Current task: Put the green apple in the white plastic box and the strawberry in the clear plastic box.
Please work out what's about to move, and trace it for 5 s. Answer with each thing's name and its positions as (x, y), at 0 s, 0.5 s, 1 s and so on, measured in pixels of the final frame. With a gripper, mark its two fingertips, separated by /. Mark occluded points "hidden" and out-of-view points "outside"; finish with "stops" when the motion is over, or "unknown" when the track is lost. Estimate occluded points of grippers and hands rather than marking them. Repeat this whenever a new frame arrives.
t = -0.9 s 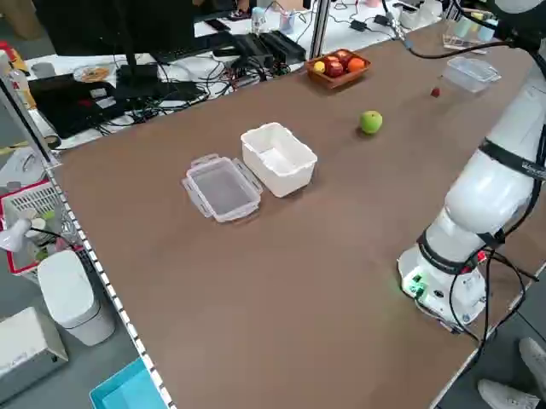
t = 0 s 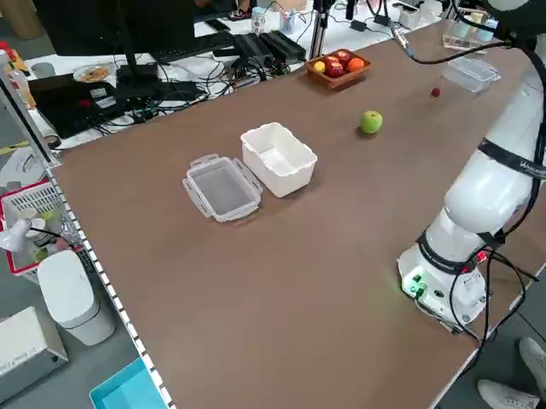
green apple: (371, 122) (371, 122) (371, 122) (371, 122) (371, 122) (365, 113) (354, 97) (343, 82) (312, 98) (282, 123) (283, 149)
left gripper: (323, 25)/(349, 19) (346, 62)/(366, 53) (360, 90)/(377, 79) (363, 103)/(378, 93) (365, 116)/(380, 107) (360, 114)/(374, 104) (349, 100)/(363, 90) (339, 86)/(352, 76) (306, 104)/(321, 94) (274, 125)/(292, 115) (272, 127)/(290, 119)
right gripper: outside outside (434, 63)/(444, 59) (435, 75)/(444, 71) (435, 87)/(444, 83) (435, 92)/(443, 88) (434, 92)/(442, 88) (433, 93)/(441, 89) (433, 95)/(440, 90) (435, 94)/(441, 90) (445, 83)/(451, 79)

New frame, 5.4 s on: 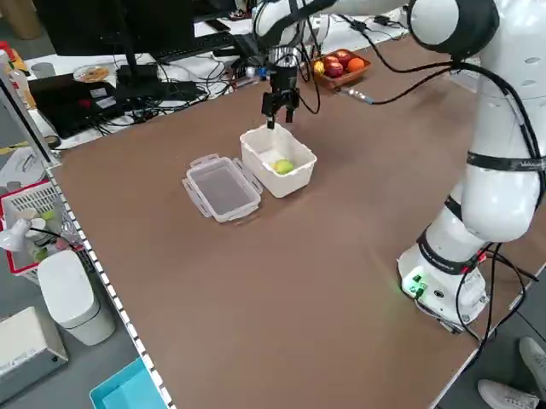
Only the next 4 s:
small red strawberry: hidden (472, 58) (469, 63) (465, 71) (462, 77) stops
left gripper: (270, 129)/(289, 122) (285, 64)/(308, 55) outside outside outside outside outside outside outside
right gripper: (453, 75)/(459, 71) (465, 65)/(471, 61) (467, 65)/(473, 63) (463, 70)/(469, 70) (464, 71)/(470, 70) outside outside outside outside

